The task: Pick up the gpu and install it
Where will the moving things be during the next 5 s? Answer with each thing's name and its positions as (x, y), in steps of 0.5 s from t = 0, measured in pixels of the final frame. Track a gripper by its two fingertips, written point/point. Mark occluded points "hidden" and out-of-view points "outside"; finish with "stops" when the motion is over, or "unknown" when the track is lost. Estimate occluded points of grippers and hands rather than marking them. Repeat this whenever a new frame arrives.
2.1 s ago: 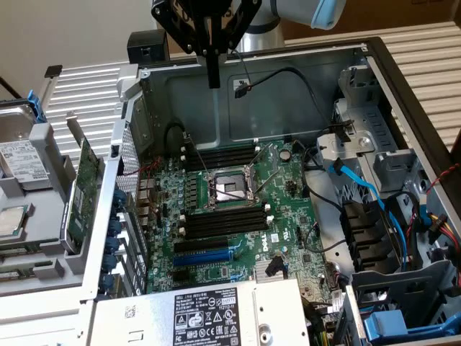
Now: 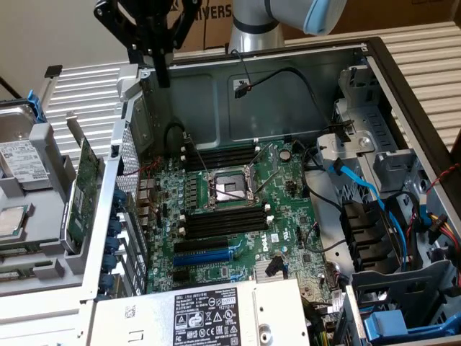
black two-finger gripper: (162, 87)/(168, 86) (145, 89)/(151, 89) (124, 92)/(131, 91) (101, 95)/(107, 94) (79, 98)/(86, 97) (57, 100)/(64, 99) (35, 103)/(42, 101) (14, 105)/(21, 104) (6, 107)/(14, 105) stops

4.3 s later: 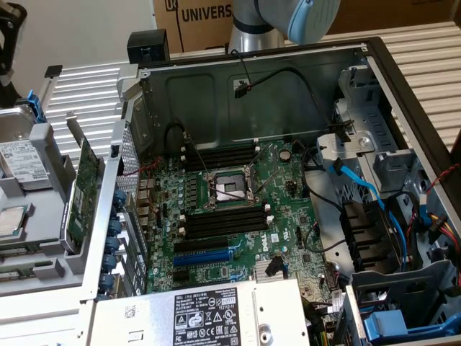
black two-finger gripper: (4, 107)/(12, 106) (4, 107)/(12, 106) (5, 107)/(12, 105) (7, 105)/(14, 104) (9, 104)/(16, 102) (9, 104)/(18, 102) (7, 105)/(20, 103) (5, 106)/(22, 104) (4, 107)/(24, 104) (6, 114)/(28, 111) (11, 125)/(32, 122)

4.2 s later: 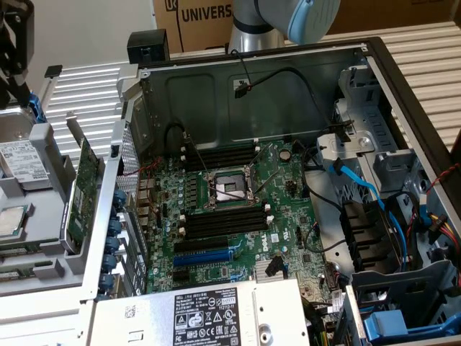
black two-finger gripper: (3, 107)/(25, 105) (8, 118)/(30, 116) (13, 129)/(34, 127) (18, 141)/(39, 138) (23, 151)/(44, 148) (28, 160)/(48, 158) (32, 169)/(52, 166) (34, 176)/(53, 173) (37, 183)/(56, 180) (41, 190)/(60, 187) (46, 198)/(64, 194)

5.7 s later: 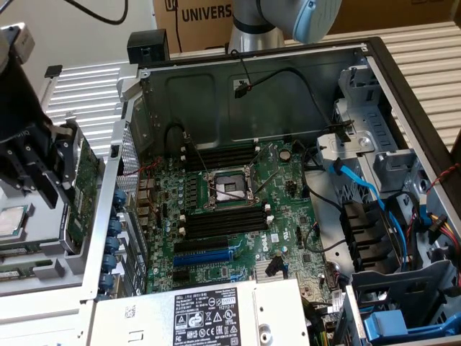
black two-finger gripper: (53, 208)/(71, 204) (56, 211)/(73, 207) (57, 213)/(74, 209) (59, 216)/(76, 213) stops

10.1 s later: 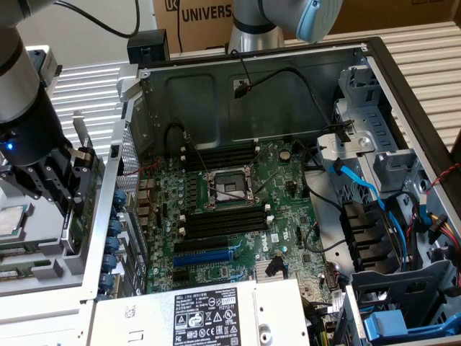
green graphics card: (83, 192) (83, 191) (83, 191) (81, 185) (77, 177) (73, 167) (67, 154) (61, 138) (57, 122) (53, 106) (49, 89)
black two-finger gripper: (66, 216)/(78, 214) (66, 215)/(78, 213) (66, 214)/(77, 212) (64, 210)/(75, 208) (60, 203)/(73, 200) (56, 192)/(68, 190) (50, 179)/(63, 176) (42, 163)/(56, 160) (37, 145)/(52, 142) (32, 126)/(48, 123) (27, 108)/(45, 105)

